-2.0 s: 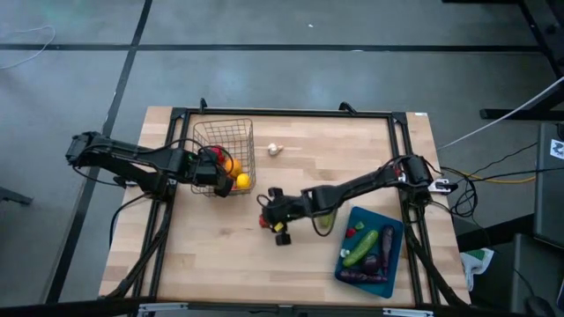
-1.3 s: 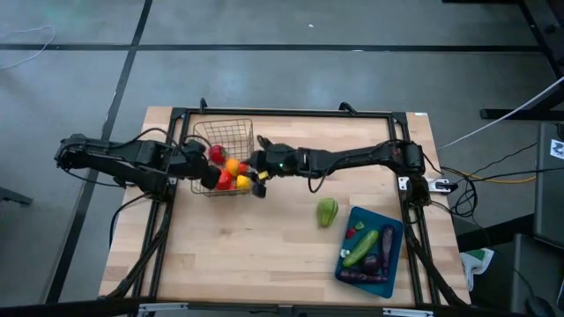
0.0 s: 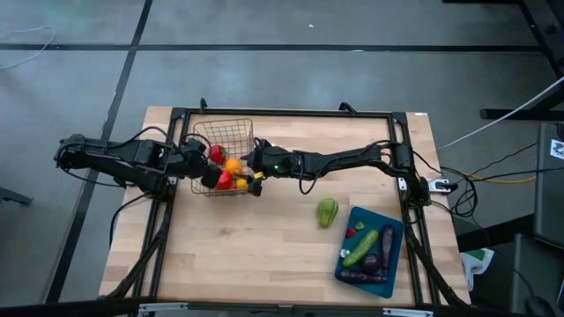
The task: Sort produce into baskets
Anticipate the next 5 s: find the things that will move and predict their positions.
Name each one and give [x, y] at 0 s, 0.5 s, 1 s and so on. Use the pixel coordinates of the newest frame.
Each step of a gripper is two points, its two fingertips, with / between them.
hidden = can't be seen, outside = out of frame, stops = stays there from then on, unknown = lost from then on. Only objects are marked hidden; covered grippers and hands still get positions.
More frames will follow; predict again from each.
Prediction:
robot's left gripper: [207, 164]/[222, 172] [207, 163]/[222, 172] [207, 160]/[222, 169] [206, 160]/[222, 169] [206, 159]/[222, 168] [206, 158]/[222, 167] [206, 156]/[222, 165] [206, 156]/[222, 165] [229, 145]/[241, 155] [252, 139]/[263, 150] [266, 138]/[279, 151]
robot's right gripper: [236, 173]/[241, 157] [244, 164]/[249, 145] [279, 143]/[282, 123] [275, 153]/[276, 137] [270, 152]/[276, 138] [269, 152]/[275, 138] [269, 147]/[273, 137] [270, 144]/[271, 143] [271, 141]/[271, 141] [274, 117]/[274, 117] [314, 113]/[314, 113]

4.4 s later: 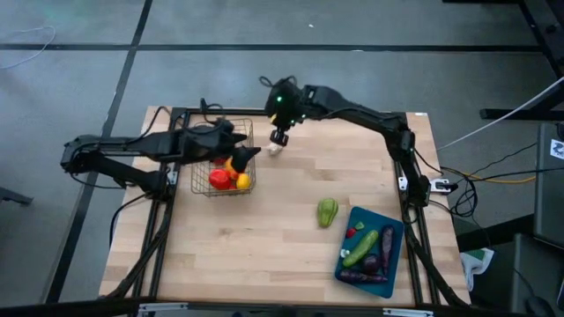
white garlic bulb: [274, 149] [274, 149] [274, 149] [274, 149] [274, 149] [274, 149] [275, 149] [279, 150] [292, 168] [305, 186] [308, 190]
robot's left gripper: [247, 137]/[259, 148] [261, 140]/[274, 151] [274, 132]/[288, 146] [267, 136]/[280, 149] [270, 139]/[279, 154] [269, 143]/[277, 158] [270, 145]/[276, 155] [277, 153]/[282, 160] [288, 169]/[291, 176] [300, 186]/[301, 195] [305, 188]/[306, 197]
robot's right gripper: [272, 123]/[272, 123] [307, 109]/[307, 109] [331, 139]/[331, 139] [339, 156]/[339, 156] [330, 176]/[330, 176] [326, 180]/[326, 180] [323, 184]/[325, 177] [323, 185]/[325, 174] [314, 185]/[315, 168] [313, 198]/[310, 182] [313, 201]/[310, 184]

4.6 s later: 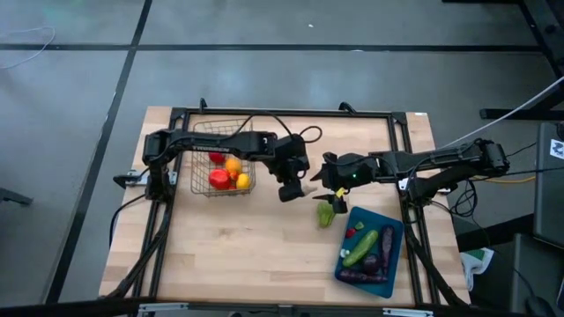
white garlic bulb: [308, 189] [308, 190] [308, 190] [308, 191] [313, 196] [333, 223] [351, 233] [357, 232] [356, 227] [356, 222] [355, 220]
robot's left gripper: [301, 188]/[303, 196] [305, 188]/[306, 197] [304, 189]/[305, 197] [304, 189]/[306, 197] [298, 180]/[299, 193] [282, 164]/[279, 182] [242, 176]/[239, 193] [229, 177]/[226, 194] [221, 175]/[219, 192] [219, 166]/[220, 182] [219, 162]/[222, 178]
robot's right gripper: [313, 198]/[310, 182] [313, 202]/[310, 186] [311, 196]/[310, 192] [311, 195]/[311, 193] [318, 198]/[318, 197] [340, 227]/[339, 226] [363, 240]/[363, 239] [366, 240]/[365, 232] [365, 243]/[368, 230] [334, 225]/[339, 216] [322, 203]/[331, 200]

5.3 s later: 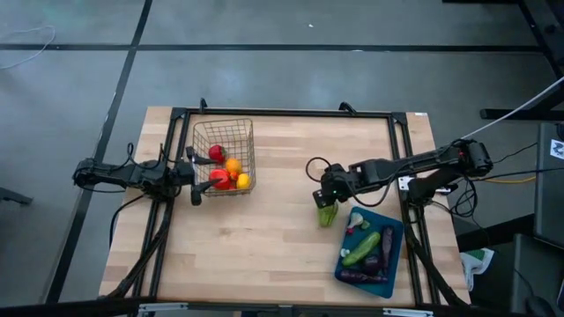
robot's right gripper: [322, 200]/[330, 197] [321, 201]/[329, 198] [321, 200]/[330, 199] [319, 204]/[328, 203] [316, 212]/[336, 214] [313, 218]/[333, 224] [314, 219]/[334, 226] [317, 217]/[336, 225] stops

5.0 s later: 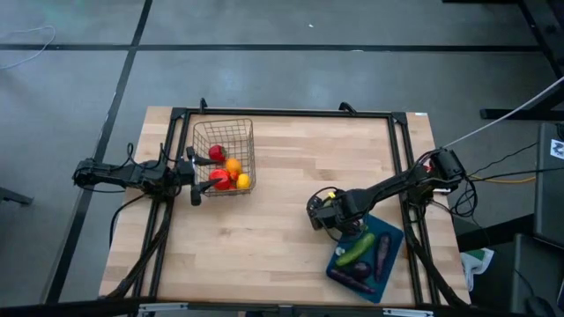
light green chayote: [330, 210] [330, 210] [328, 206] [336, 213] [353, 232] [360, 238] stops
robot's right gripper: [316, 214]/[333, 224] [319, 216]/[328, 221] [319, 210]/[328, 214] [331, 216]/[341, 217] [352, 242]/[363, 244] [360, 253]/[374, 256] [352, 248]/[372, 250] [340, 219]/[354, 217] [331, 176]/[335, 173] [332, 148]/[332, 148] [339, 136]/[339, 136]

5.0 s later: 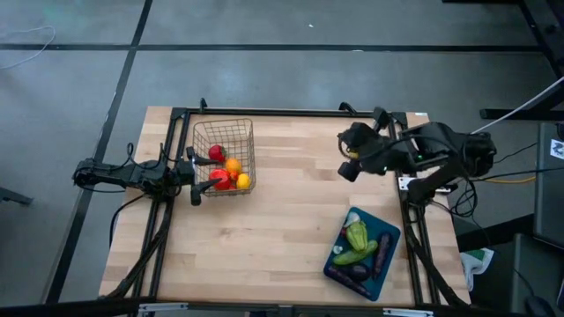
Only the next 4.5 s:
robot's right gripper: [339, 136]/[339, 136] [326, 140]/[326, 140] [349, 150]/[349, 150] [368, 156]/[368, 156] [364, 166]/[364, 166] [356, 171]/[356, 171] [353, 174]/[353, 174] stops

